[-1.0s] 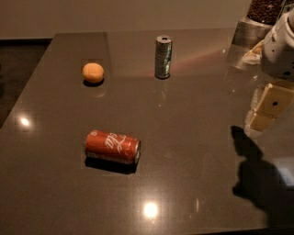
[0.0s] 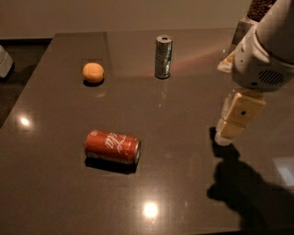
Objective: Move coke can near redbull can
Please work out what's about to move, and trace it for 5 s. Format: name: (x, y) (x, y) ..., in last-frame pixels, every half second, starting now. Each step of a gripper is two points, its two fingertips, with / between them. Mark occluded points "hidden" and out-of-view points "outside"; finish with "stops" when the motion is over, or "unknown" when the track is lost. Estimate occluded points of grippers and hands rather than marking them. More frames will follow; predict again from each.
red coke can: (113, 147) (113, 147) (113, 147) (113, 147) (113, 147) (113, 147) (115, 141) (128, 115) (140, 93) (150, 82) (158, 78)
robot gripper: (222, 142)/(220, 68) (186, 154)/(194, 81) (151, 167)/(168, 95) (131, 175)/(150, 104) (118, 183)/(137, 112) (117, 172)/(128, 130) (119, 160)/(128, 130) (132, 133)/(139, 105) (143, 109)/(150, 84) (152, 96)/(158, 73) (159, 91)/(165, 70)

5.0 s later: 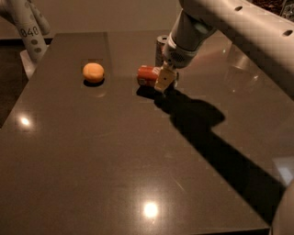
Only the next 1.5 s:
red coke can: (158, 78) (163, 78) (168, 78) (172, 78)
robot gripper: (159, 91)/(165, 70) (163, 93)/(171, 68) (167, 96)/(177, 66) (170, 98)/(181, 65)

